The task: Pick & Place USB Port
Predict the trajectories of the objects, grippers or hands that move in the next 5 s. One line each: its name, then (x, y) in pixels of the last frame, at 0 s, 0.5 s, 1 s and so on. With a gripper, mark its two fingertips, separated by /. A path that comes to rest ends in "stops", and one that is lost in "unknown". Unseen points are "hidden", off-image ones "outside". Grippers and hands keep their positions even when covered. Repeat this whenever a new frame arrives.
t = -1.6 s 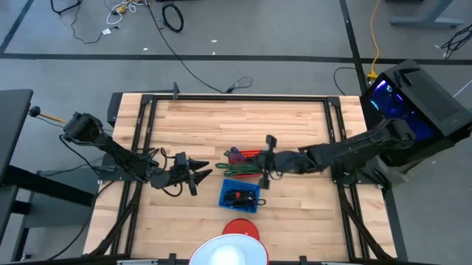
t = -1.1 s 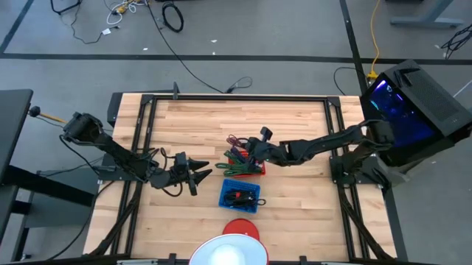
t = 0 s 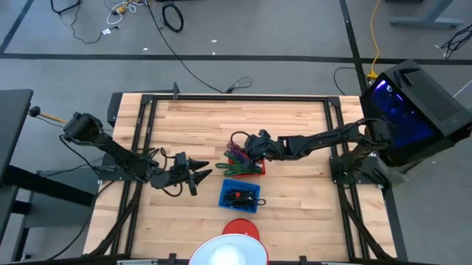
robot's left gripper: (210, 163)/(213, 170) (210, 163)/(213, 170) (210, 163)/(213, 170) (210, 163)/(213, 170) (209, 159)/(212, 166) (191, 130)/(196, 139) (175, 133)/(178, 142) (183, 141)/(186, 149) (186, 148)/(189, 156) (188, 153)/(190, 161) (188, 152)/(190, 160)
robot's right gripper: (242, 151)/(242, 151) (243, 154)/(243, 154) (244, 156)/(244, 156) (241, 158)/(243, 153) (230, 151)/(232, 145) (250, 142)/(250, 134) (290, 146)/(290, 139) (298, 159)/(297, 153) (296, 166)/(294, 160) stops

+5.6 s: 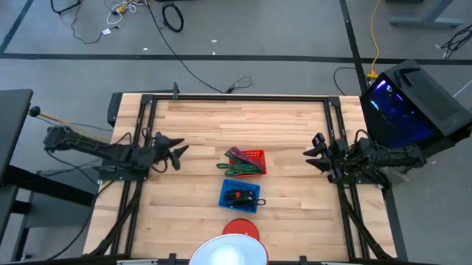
robot's left gripper: (185, 140)/(189, 146) (179, 128)/(184, 132) (174, 123)/(181, 126) (174, 123)/(181, 126) (170, 117)/(177, 120) (186, 150)/(184, 158) stops
robot's right gripper: (306, 160)/(304, 154) (304, 152)/(303, 146) (303, 151)/(302, 145) (298, 163)/(297, 156) stops

